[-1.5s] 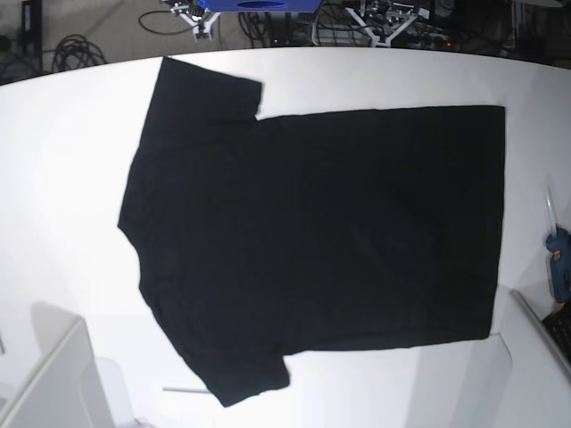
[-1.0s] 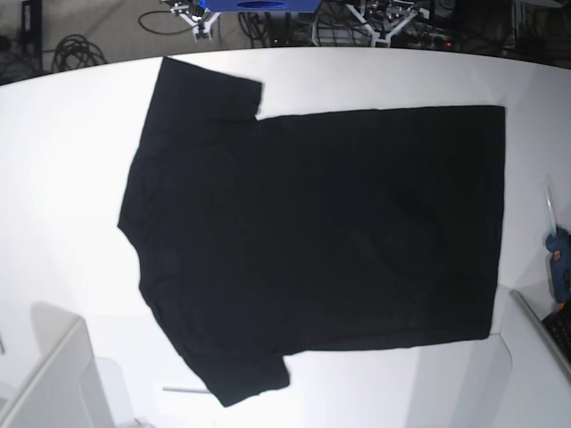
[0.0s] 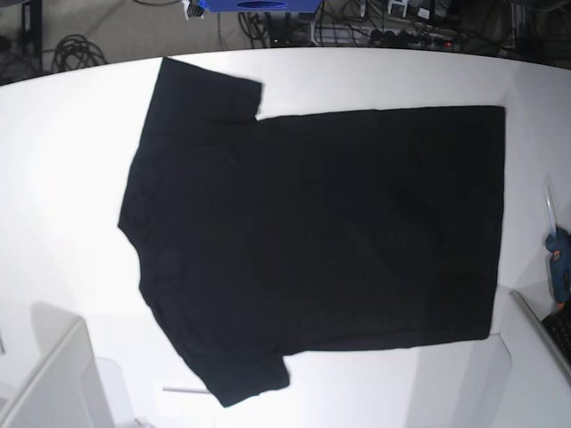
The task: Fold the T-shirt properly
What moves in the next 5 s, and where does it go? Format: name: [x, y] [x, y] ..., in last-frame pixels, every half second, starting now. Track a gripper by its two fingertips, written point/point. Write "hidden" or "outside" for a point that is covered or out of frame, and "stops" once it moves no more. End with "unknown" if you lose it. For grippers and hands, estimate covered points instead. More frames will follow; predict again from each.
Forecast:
robot's left gripper: outside outside outside [486, 40]/[485, 40] [525, 73]/[520, 74] [519, 79]/[490, 85] [552, 88]/[525, 93] [528, 91]/[499, 95] [519, 100]/[493, 106] [509, 114]/[484, 123] [503, 123]/[480, 131]
robot's right gripper: outside outside [132, 3]/[132, 2] [97, 62]/[97, 62] [136, 112]/[128, 108] [139, 119]/[119, 108] [154, 116]/[135, 106] [165, 114]/[147, 105] [161, 108]/[160, 108] stops

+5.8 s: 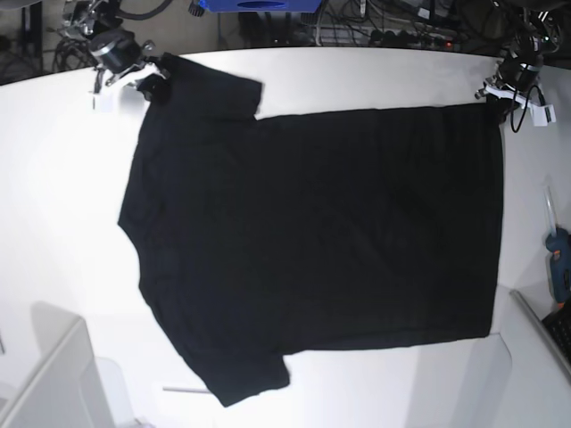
black T-shirt: [305, 229] [300, 208] [302, 199] [300, 193] [299, 192] [302, 204] [305, 221] [305, 230] [305, 235] [305, 238] [305, 240]
robot's left gripper: [489, 121]/[488, 121] [486, 95]/[485, 95] [487, 83]/[486, 83] [488, 83]/[487, 83] [485, 92]/[484, 92] [501, 109]/[500, 109] [501, 133]/[500, 133] [506, 154]/[505, 155] [508, 163]/[508, 163] [512, 175]/[511, 175] [499, 187]/[498, 188]
robot's right gripper: [156, 103]/[156, 103] [151, 85]/[150, 85] [146, 78]/[146, 78] [143, 62]/[143, 62] [142, 101]/[142, 100] [148, 135]/[147, 135] [141, 176]/[140, 176] [142, 197]/[142, 197] [149, 221]/[149, 221] [157, 234]/[157, 234] [165, 245]/[165, 245]

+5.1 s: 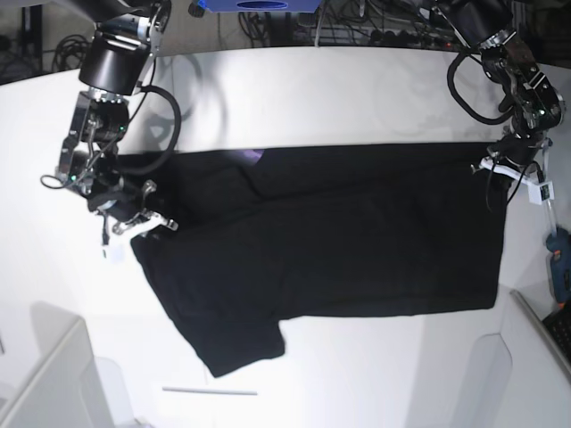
black T-shirt: [305, 241] [305, 241] [305, 241] [305, 241] [305, 241] [305, 241] [305, 241] [304, 240] [302, 227] [300, 209] [298, 194]
robot's left gripper: [497, 189]/[496, 189] [495, 195]/[494, 196] [515, 191]/[479, 204] [552, 131]/[526, 153] [523, 133]/[497, 154] [520, 148]/[494, 170] [500, 164]/[490, 172] [491, 168]/[490, 169] [491, 149]/[489, 150] [491, 134]/[489, 135] [490, 115]/[489, 115]
robot's right gripper: [166, 242]/[166, 241] [163, 243]/[163, 243] [160, 251]/[144, 242] [134, 200]/[115, 182] [145, 170]/[132, 147] [136, 185]/[124, 162] [136, 187]/[125, 164] [123, 174]/[122, 173] [116, 163]/[115, 161] [109, 143]/[108, 142] [104, 112]/[103, 110]

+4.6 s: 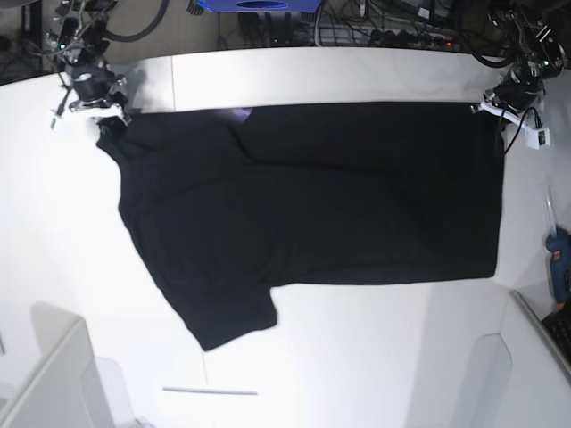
black T-shirt: [300, 205] [298, 191] [296, 177] [294, 163] stops
robot's left gripper: [491, 129]/[489, 129] [490, 112]/[488, 113] [486, 94]/[485, 95] [486, 87]/[485, 88] [501, 86]/[478, 90] [557, 88]/[530, 102] [543, 150]/[543, 150] [531, 169]/[531, 169] [528, 167]/[528, 167] [526, 165]/[526, 165] [542, 185]/[509, 193]
robot's right gripper: [109, 139]/[107, 138] [101, 107]/[100, 106] [100, 96]/[99, 95] [101, 91]/[100, 90] [107, 97]/[94, 83] [68, 119]/[55, 102] [110, 230]/[92, 217] [146, 271]/[125, 261] [160, 284]/[138, 275] [176, 283]/[153, 278] [165, 278]/[165, 278]

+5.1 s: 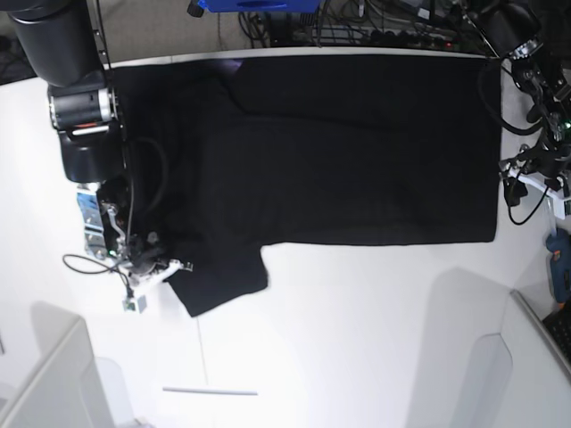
black T-shirt: [294, 163] [294, 163] [294, 163] [294, 163] [295, 163] [295, 160] [293, 153] [292, 139] [291, 129] [293, 125] [294, 121]
robot's left gripper: [543, 196]/[510, 205] [527, 230]/[495, 239] [501, 240]/[469, 246] [485, 241]/[484, 242] [498, 246]/[496, 246] [498, 233]/[497, 233] [496, 211]/[495, 211] [494, 192]/[493, 192] [502, 167]/[501, 167] [508, 154]/[507, 154] [513, 156]/[512, 156]
robot's right gripper: [166, 279]/[165, 279] [169, 279]/[168, 279] [169, 279]/[168, 279] [169, 279]/[169, 279] [158, 282]/[158, 281] [151, 274]/[150, 274] [137, 265]/[137, 265] [133, 250]/[132, 249] [119, 224]/[119, 224] [122, 196]/[121, 196] [125, 173]/[124, 173]

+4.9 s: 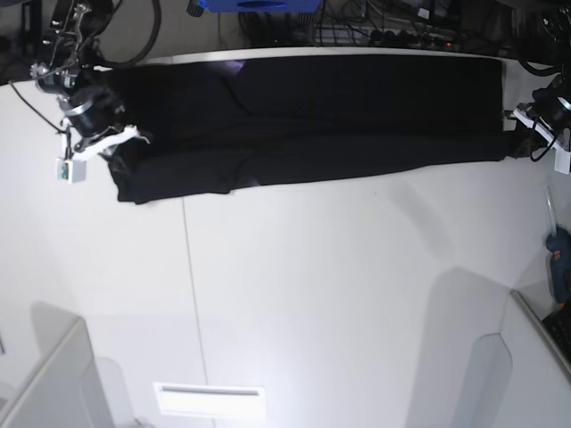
black T-shirt: [294, 121] [295, 118] [296, 115] [298, 111] [302, 107] [303, 106] [303, 113] [301, 132] [300, 150] [295, 160] [289, 168]
robot's left gripper: [514, 156]/[513, 156] [507, 143]/[506, 143] [506, 129]/[505, 129] [513, 117]/[512, 117] [505, 111]/[504, 110] [517, 114]/[496, 108] [524, 115]/[524, 115] [487, 107]/[487, 107] [483, 139]/[482, 139] [466, 165]/[466, 165] [479, 187]/[479, 187]
robot's right gripper: [123, 177]/[123, 177] [115, 157]/[114, 157] [118, 133]/[118, 132] [118, 130]/[118, 130] [121, 116]/[121, 116] [126, 114]/[113, 109] [138, 137]/[137, 137] [144, 132]/[144, 132] [137, 173]/[137, 173] [128, 189]/[128, 189] [122, 188]/[122, 188]

